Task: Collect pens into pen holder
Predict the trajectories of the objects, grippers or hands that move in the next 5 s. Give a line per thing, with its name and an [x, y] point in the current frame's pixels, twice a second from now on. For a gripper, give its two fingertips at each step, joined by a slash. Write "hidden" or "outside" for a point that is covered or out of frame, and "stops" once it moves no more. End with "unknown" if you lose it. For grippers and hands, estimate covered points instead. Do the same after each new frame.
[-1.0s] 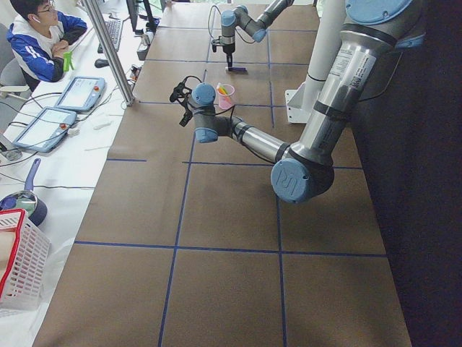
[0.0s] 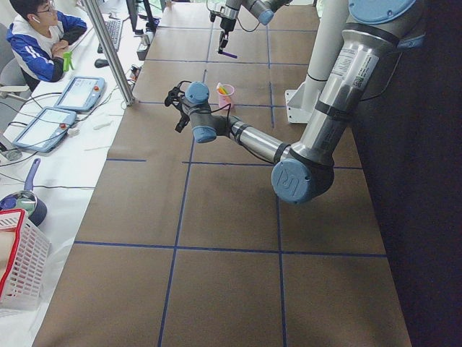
purple pen: [228, 54] [226, 59] [225, 64] [222, 72] [220, 81] [222, 87] [224, 93] [226, 98] stops
robot's left gripper: [180, 129]/[191, 115] [176, 136]/[187, 121] [175, 143]/[186, 128] [178, 152]/[189, 137] [179, 154]/[189, 139] [179, 154]/[190, 139] [180, 155]/[190, 139] [180, 154]/[190, 139] [176, 158]/[186, 142] [162, 177]/[174, 160] [152, 209]/[163, 187]
robot's right gripper: [219, 55]/[219, 54] [213, 52]/[212, 51] [217, 59]/[216, 58] [215, 69]/[215, 68] [213, 77]/[212, 75] [216, 82]/[215, 80] [221, 85]/[219, 81] [226, 78]/[221, 68] [219, 59]/[214, 49] [211, 37]/[208, 27] [214, 17]/[210, 10]

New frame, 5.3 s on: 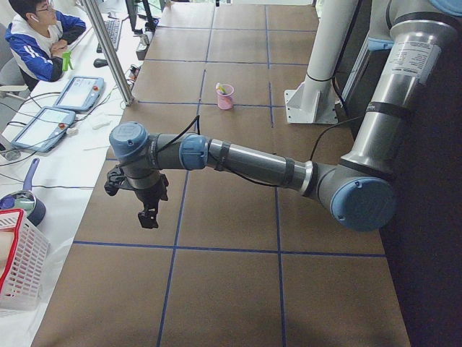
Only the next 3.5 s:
robot's left gripper: [157, 226]/[166, 201] [174, 248]/[181, 221] [184, 258]/[190, 231] [185, 264]/[190, 236] [181, 270]/[186, 242] [181, 264]/[186, 237] stops
robot's right gripper: [218, 8]/[215, 2] [226, 3]/outside [228, 3]/outside [228, 1]/outside stops

